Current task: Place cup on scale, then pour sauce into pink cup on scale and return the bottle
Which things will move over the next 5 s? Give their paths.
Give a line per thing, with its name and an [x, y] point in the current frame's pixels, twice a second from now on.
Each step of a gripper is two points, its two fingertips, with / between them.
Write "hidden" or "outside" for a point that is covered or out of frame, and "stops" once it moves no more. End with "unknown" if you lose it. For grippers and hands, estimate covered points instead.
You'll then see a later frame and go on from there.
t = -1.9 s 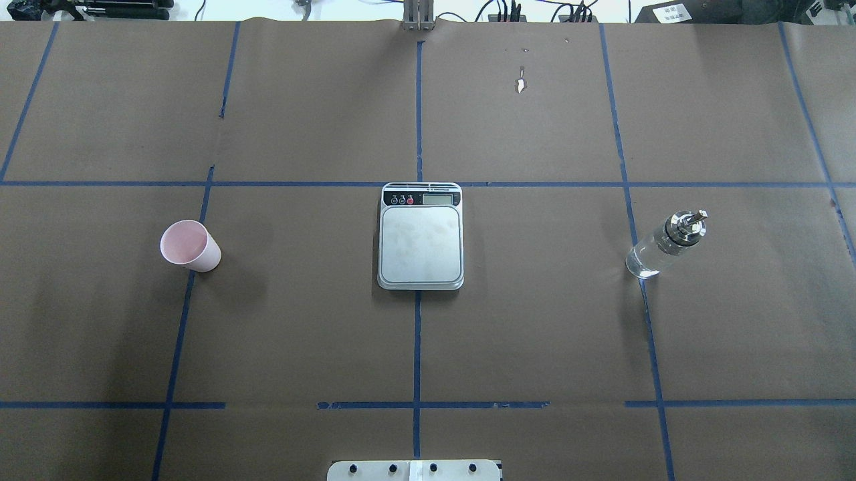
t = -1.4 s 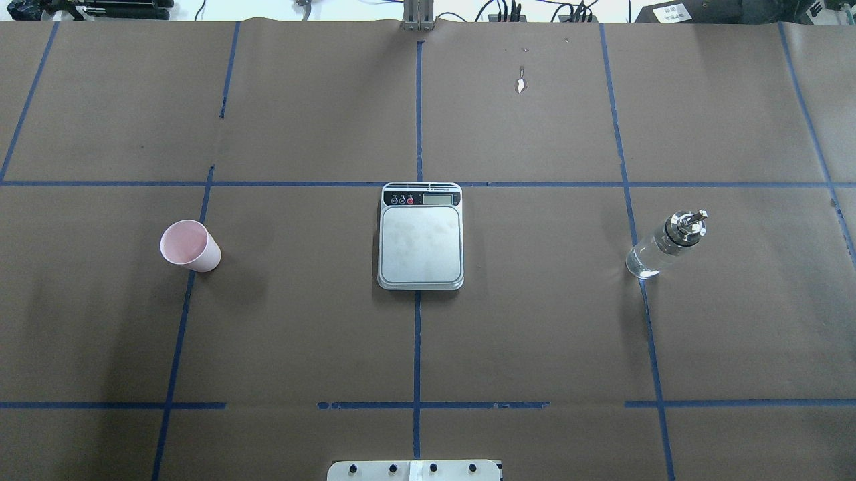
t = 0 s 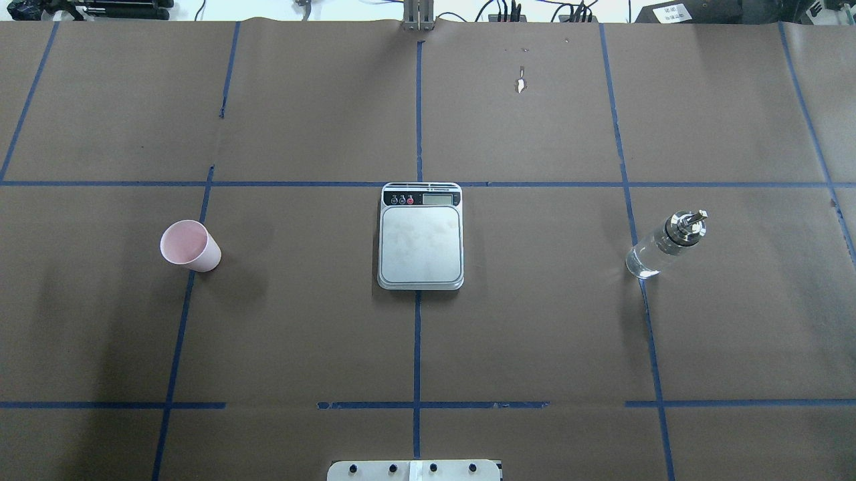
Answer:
pink cup: [190, 247] [190, 247] [190, 247] [190, 247] [190, 247] [190, 247] [194, 248] [233, 230] [306, 237] [386, 247] [409, 240]
robot's left gripper: outside outside [76, 201]/[121, 204] [140, 224]/[190, 226] [142, 234]/[188, 235] [149, 243]/[189, 245] [173, 250]/[174, 250] [187, 240]/[189, 240] [289, 246]/[291, 245] [376, 251]/[378, 251] [397, 246]/[399, 246]
robot's right gripper: outside outside [852, 169]/outside [852, 173]/outside [853, 177]/outside [853, 179]/outside [853, 179]/outside [851, 176]/outside [829, 176]/outside [811, 181]/[852, 177] [811, 182]/[851, 178]

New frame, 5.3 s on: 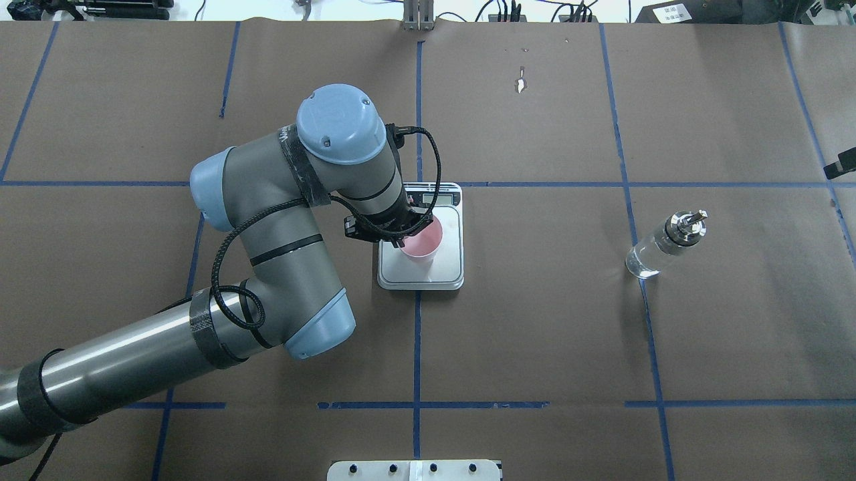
robot's left gripper: [397, 242]/[399, 242] [396, 240]/[398, 239] [398, 236]/[400, 235] [397, 236]/[398, 235] [387, 236]/[414, 232] [328, 222]/[371, 215] [278, 195]/[320, 188] [270, 193]/[313, 186] stops
robot's right gripper: [812, 183]/[852, 178] [812, 183]/[852, 179] [812, 184]/[852, 180] [812, 184]/[853, 180] [811, 183]/[852, 180] [789, 176]/[831, 179] [743, 194]/[782, 200] [692, 222]/[735, 233] [680, 253]/[729, 258] [671, 278]/[724, 278] [654, 277]/[707, 275]

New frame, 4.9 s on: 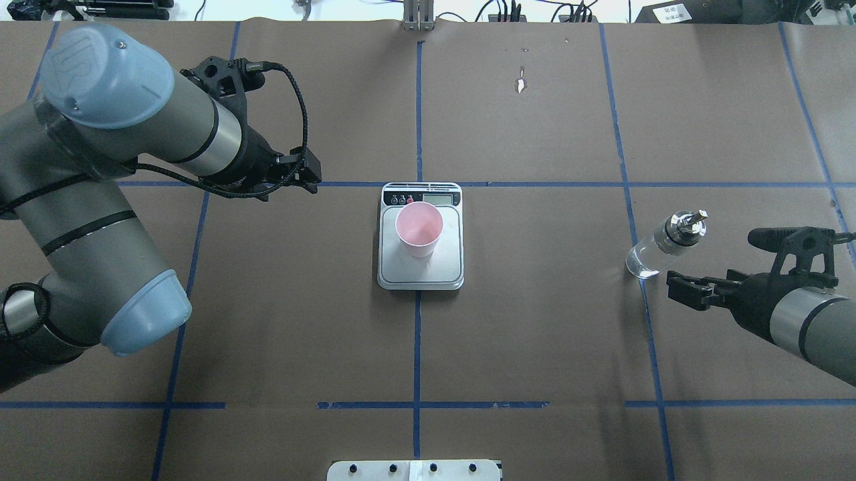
clear glass bottle with metal spout: [665, 244] [665, 244] [665, 244] [665, 244] [665, 244] [665, 244] [665, 244] [666, 243] [663, 240] [639, 225] [616, 210]
robot's left gripper: [267, 193]/[312, 187] [265, 192]/[310, 185] [263, 189]/[308, 182] [262, 190]/[308, 182] [262, 189]/[308, 182] [262, 190]/[308, 182] [262, 189]/[308, 181] [261, 189]/[308, 181] [260, 190]/[307, 182] [261, 189]/[308, 182] [254, 180]/[301, 172]
robot's right gripper: [658, 279]/[711, 277] [642, 276]/[693, 275] [639, 271]/[688, 270] [630, 265]/[679, 264] [629, 266]/[678, 265] [614, 262]/[662, 262] [615, 257]/[661, 256] [619, 252]/[661, 251] [623, 247]/[662, 247] [621, 238]/[655, 237] [584, 215]/[619, 212]

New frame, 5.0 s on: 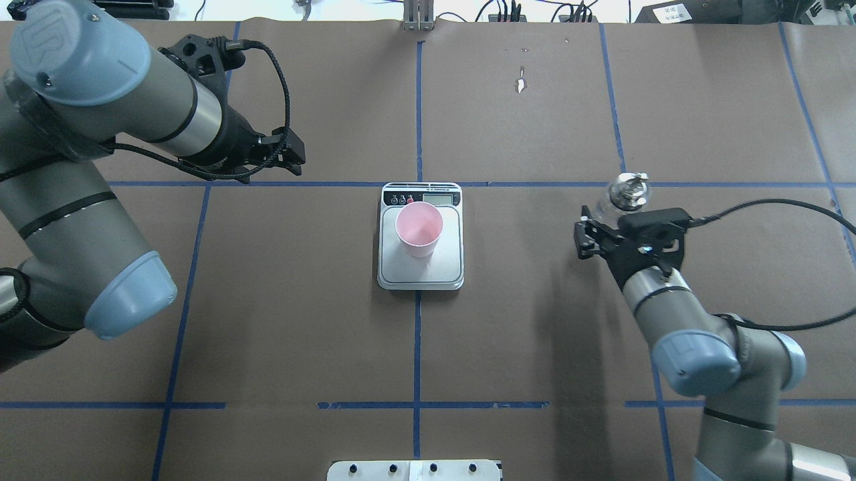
clear glass bottle with metal spout: [615, 210] [559, 191] [549, 190] [533, 203] [529, 207] [529, 207] [528, 207] [527, 205] [531, 202] stops
robot's left gripper: [253, 179]/[300, 171] [209, 162]/[257, 160] [162, 169]/[210, 175] [147, 171]/[196, 178] stops
robot's right gripper: [582, 215]/[617, 211] [533, 200]/[569, 192] [535, 200]/[571, 190] [522, 214]/[555, 199] [524, 216]/[553, 198] [533, 214]/[558, 194] [530, 213]/[552, 191] [536, 210]/[554, 188] [542, 207]/[558, 183] [548, 203]/[561, 180] [549, 199]/[561, 175]

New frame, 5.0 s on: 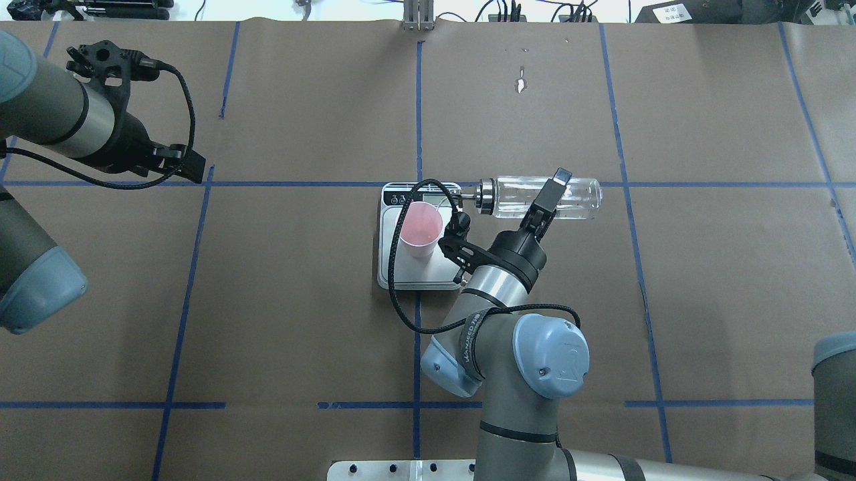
clear glass bottle with metal spout: [535, 198] [535, 193] [535, 190] [532, 187] [526, 183] [517, 192] [499, 203] [534, 195] [569, 188] [603, 181] [615, 195]
robot's left gripper: [148, 169]/[198, 176] [147, 169]/[197, 175] [147, 169]/[197, 175] [146, 166]/[195, 172] [144, 163]/[194, 169] [140, 156]/[191, 162] [138, 150]/[189, 156] [136, 146]/[188, 152] [135, 143]/[187, 149] [132, 132]/[184, 137] [132, 125]/[185, 130]
robot's right gripper: [549, 199]/[561, 175] [548, 194]/[559, 171] [550, 191]/[559, 167] [548, 187]/[557, 163] [537, 184]/[552, 161] [512, 206]/[539, 189] [499, 207]/[536, 196] [513, 201]/[553, 199] [551, 195]/[591, 198] [571, 195]/[610, 201] [591, 209]/[627, 213]

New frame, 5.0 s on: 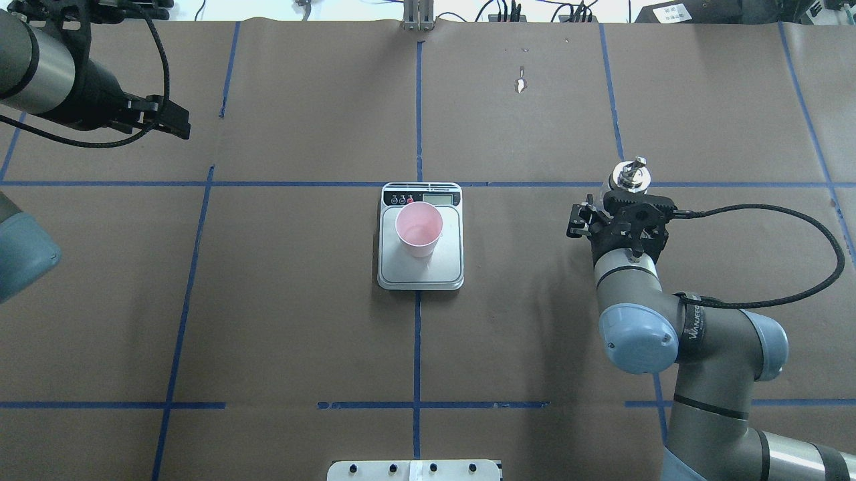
clear glass bottle with metal spout: [615, 195] [625, 216] [621, 220] [623, 222] [627, 224] stops
robot's right gripper: [592, 209]/[628, 214] [598, 222]/[633, 226] [588, 224]/[623, 226] [589, 225]/[623, 227] [591, 227]/[626, 229] [585, 227]/[634, 231] [599, 238]/[649, 240] [601, 255]/[652, 256] [626, 284]/[678, 282] [662, 301]/[715, 293] [713, 280]/[763, 263]

